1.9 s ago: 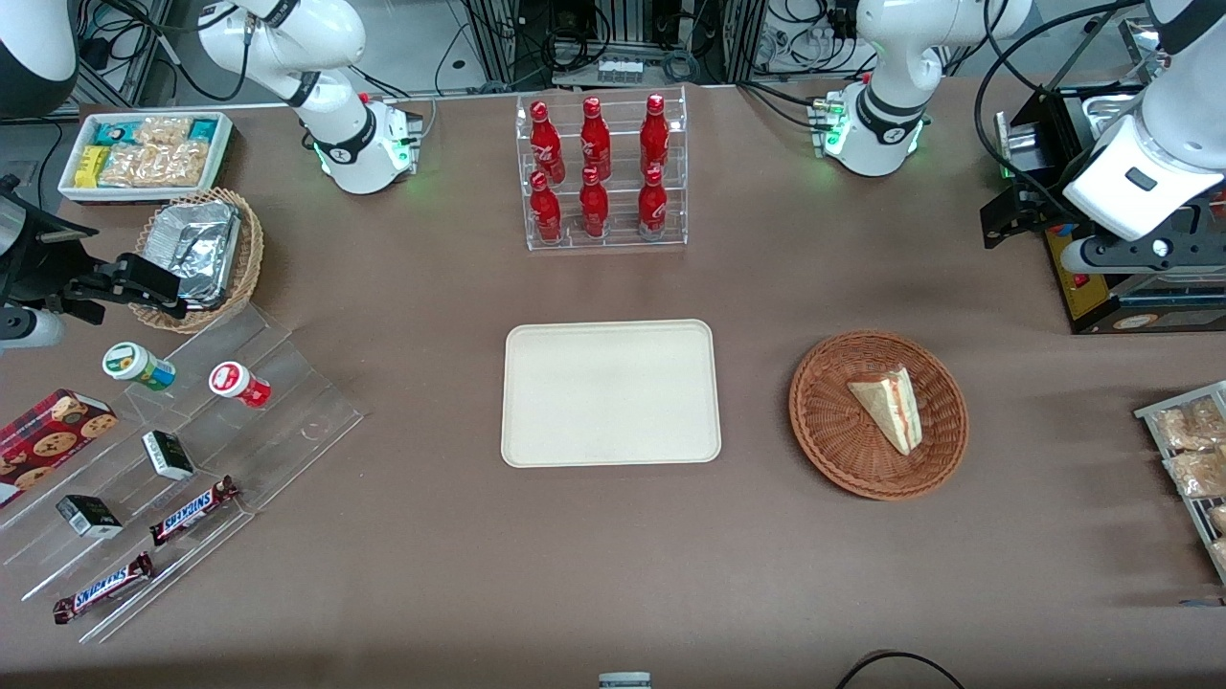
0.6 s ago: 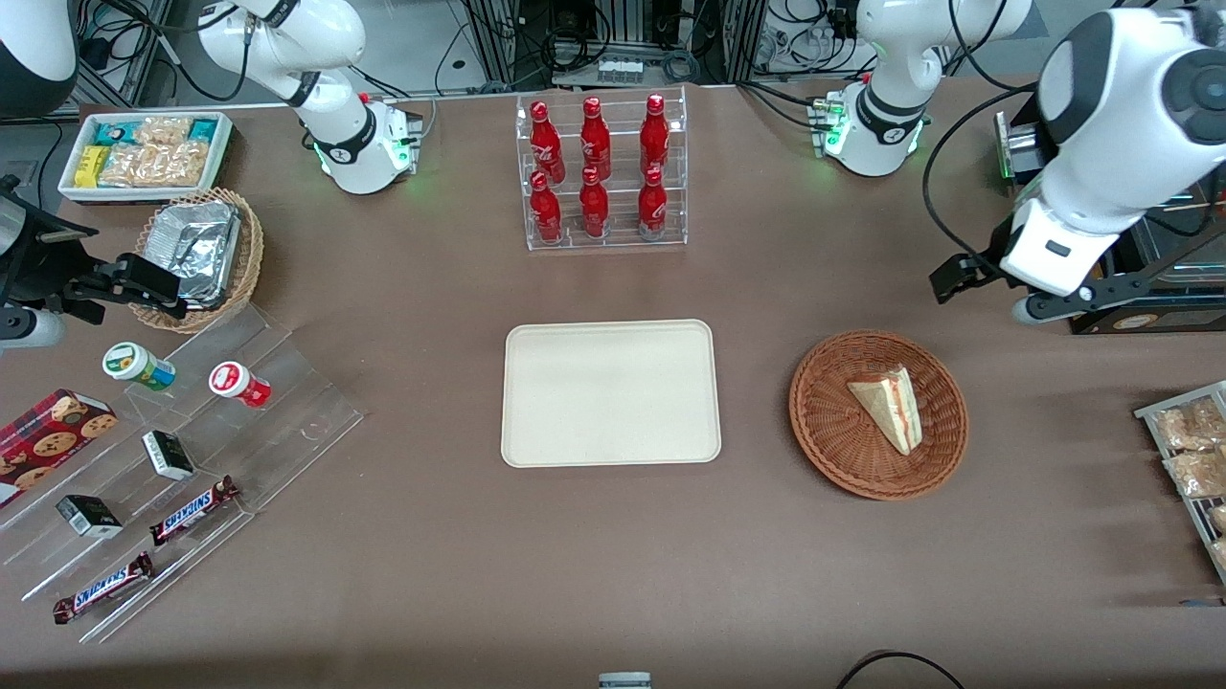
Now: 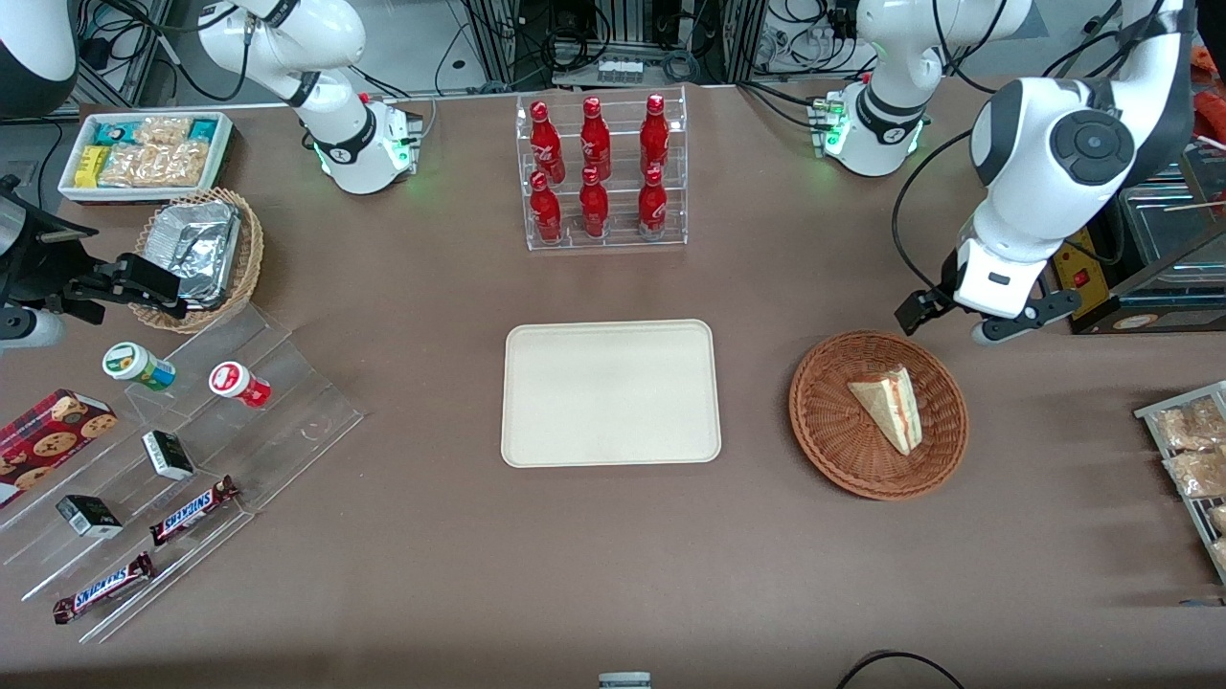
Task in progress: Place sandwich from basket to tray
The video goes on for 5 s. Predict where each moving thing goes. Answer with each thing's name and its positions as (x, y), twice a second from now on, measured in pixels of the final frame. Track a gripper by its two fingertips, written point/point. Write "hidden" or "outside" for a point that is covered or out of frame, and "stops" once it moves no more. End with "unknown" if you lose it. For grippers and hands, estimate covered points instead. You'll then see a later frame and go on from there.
wrapped triangular sandwich: (889, 408) (889, 408) (889, 408) (889, 408) (889, 408) (896, 401) (898, 377) (897, 348) (860, 337) (775, 339) (712, 342)
gripper: (909, 329)/(962, 308) (893, 356)/(941, 335) (886, 382)/(931, 360) (877, 395)/(917, 373) (883, 394)/(900, 384) (892, 385)/(900, 381) (910, 358)/(917, 354) (903, 327)/(912, 324) (859, 313)/(869, 311) (765, 304)/(774, 304) (703, 313)/(712, 314)

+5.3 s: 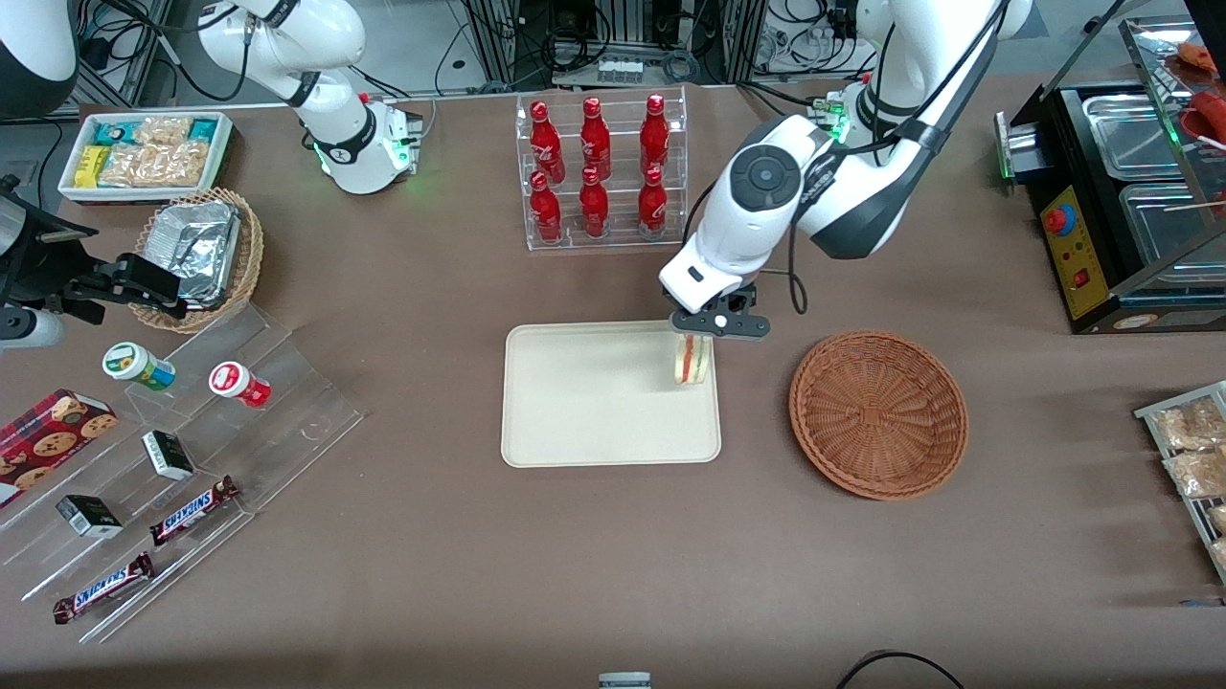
wrapped triangular sandwich: (692, 344) (672, 357) (652, 372) (647, 382) (645, 387) (647, 391) stops
gripper: (693, 315)/(702, 316) (670, 328)/(678, 328) (653, 346)/(661, 346) (646, 356)/(654, 356) (643, 364)/(650, 364) (645, 368)/(653, 368) (648, 372)/(661, 372) (631, 369)/(678, 369) (631, 370)/(683, 369) (642, 352)/(697, 345) (662, 302)/(723, 296)

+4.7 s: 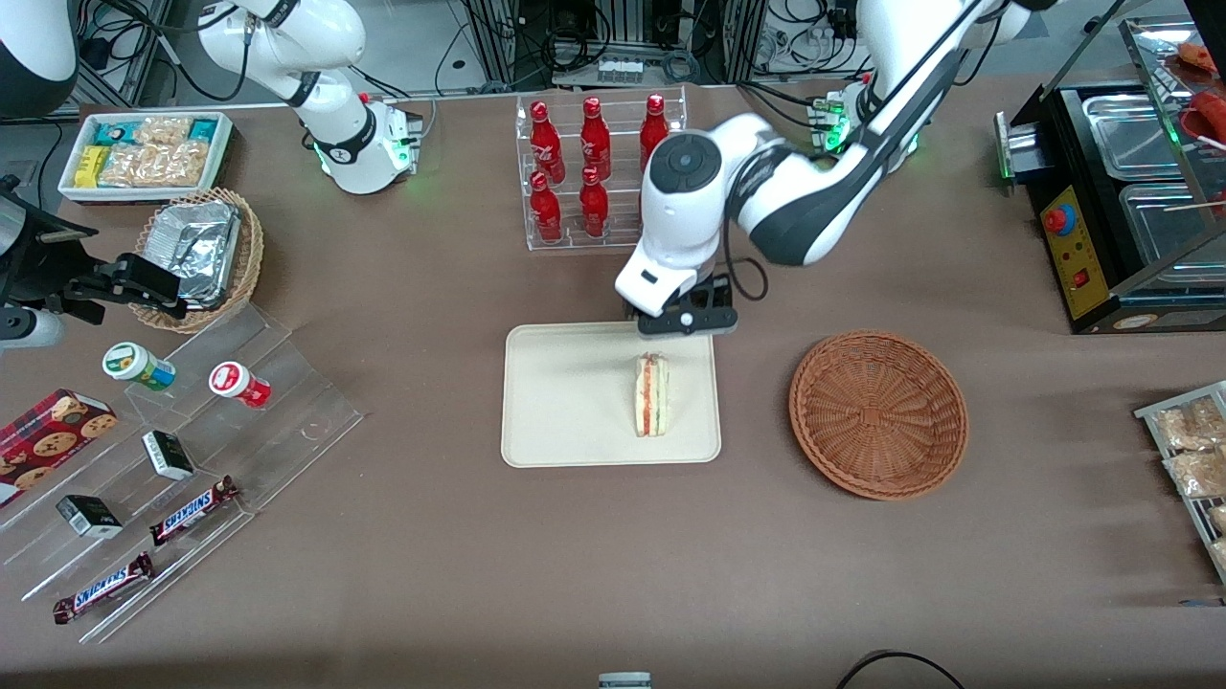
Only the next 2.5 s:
gripper: (647, 326)/(704, 320) (675, 292)/(737, 287) (764, 259)/(834, 256) (842, 255)/(917, 248) (915, 265)/(991, 253) (994, 257)/(1075, 248)

